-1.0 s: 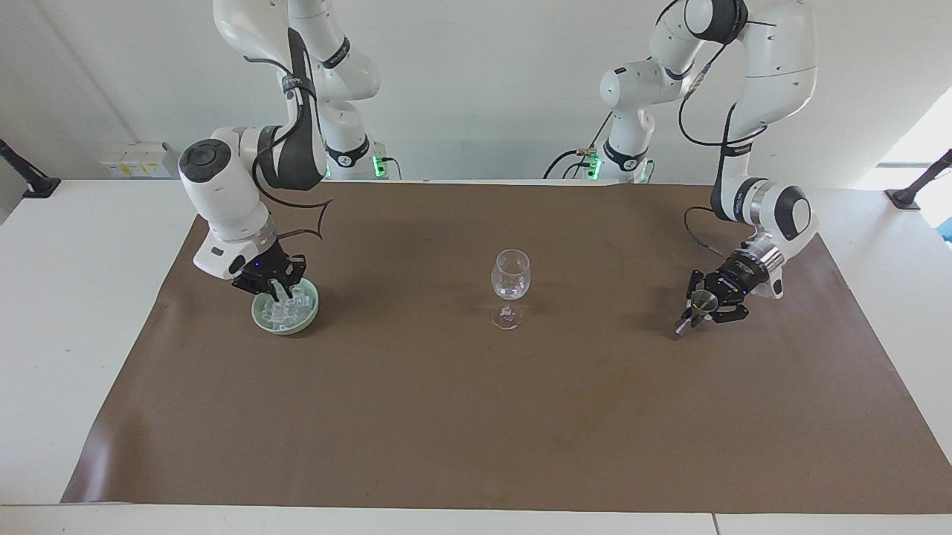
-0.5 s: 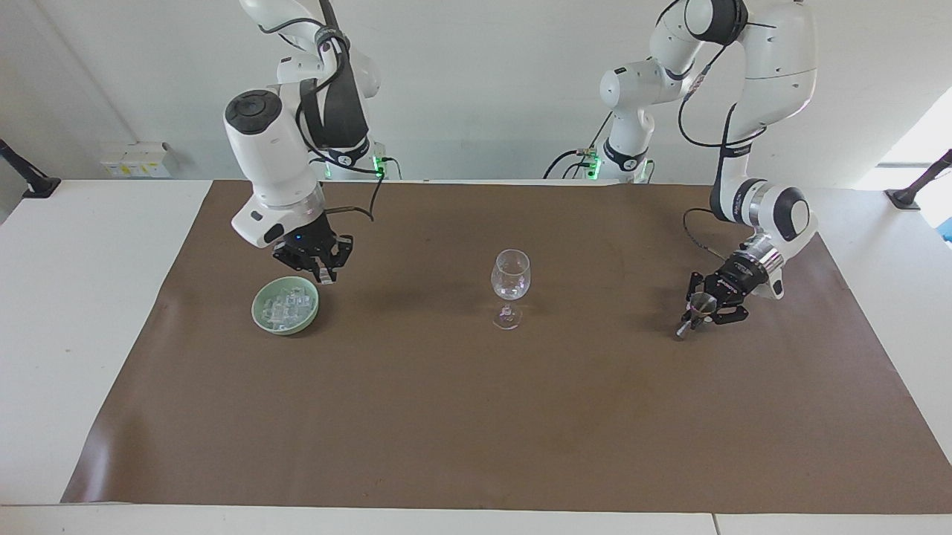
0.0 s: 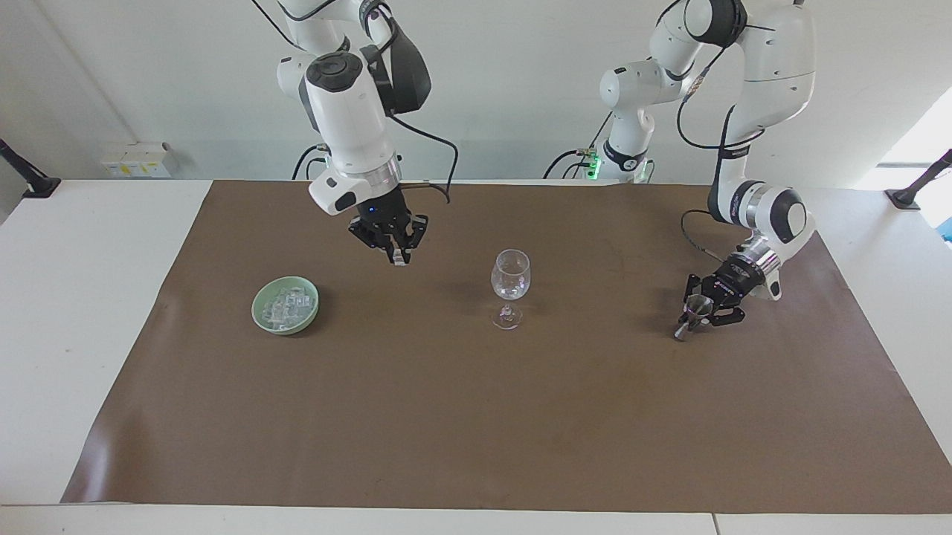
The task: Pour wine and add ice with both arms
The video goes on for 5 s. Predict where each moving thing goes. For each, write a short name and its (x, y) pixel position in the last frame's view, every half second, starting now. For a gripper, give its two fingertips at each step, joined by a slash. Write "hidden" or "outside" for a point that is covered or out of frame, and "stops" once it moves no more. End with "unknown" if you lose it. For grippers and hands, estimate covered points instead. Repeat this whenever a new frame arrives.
clear ice cube: (399, 260) (465, 246) (499, 246) (506, 250) (511, 256) (515, 259) (515, 262) (512, 285) stops
robot's left gripper: (692, 330)/(684, 323) (696, 334)/(679, 320) (714, 339)/(678, 311) (712, 336)/(679, 308) (715, 334)/(686, 306) (718, 329)/(698, 302) (732, 327)/(720, 302) (750, 326)/(746, 302) (768, 323)/(778, 303) (776, 310)/(802, 298) (777, 282)/(816, 274)
robot's right gripper: (395, 260)/(406, 261) (470, 244)/(481, 243) (495, 249)/(506, 248) (502, 255)/(512, 254) (511, 259)/(522, 258) (512, 263)/(522, 262) (510, 264)/(522, 263) (505, 262)/(531, 259) (463, 267)/(511, 265) (379, 267)/(428, 272) (341, 229)/(389, 238)

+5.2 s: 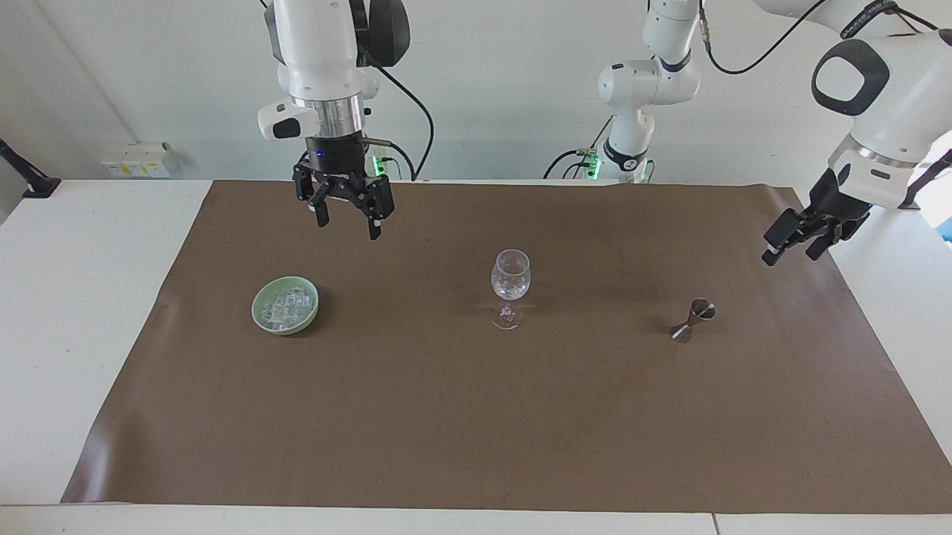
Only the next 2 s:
robot's left gripper: (770, 261)/(811, 255) (758, 211)/(802, 209) (748, 191)/(794, 190) stops
robot's right gripper: (324, 225)/(372, 237) (254, 207)/(302, 220) (201, 192)/(251, 203) (203, 190)/(253, 199) (217, 181)/(266, 188)

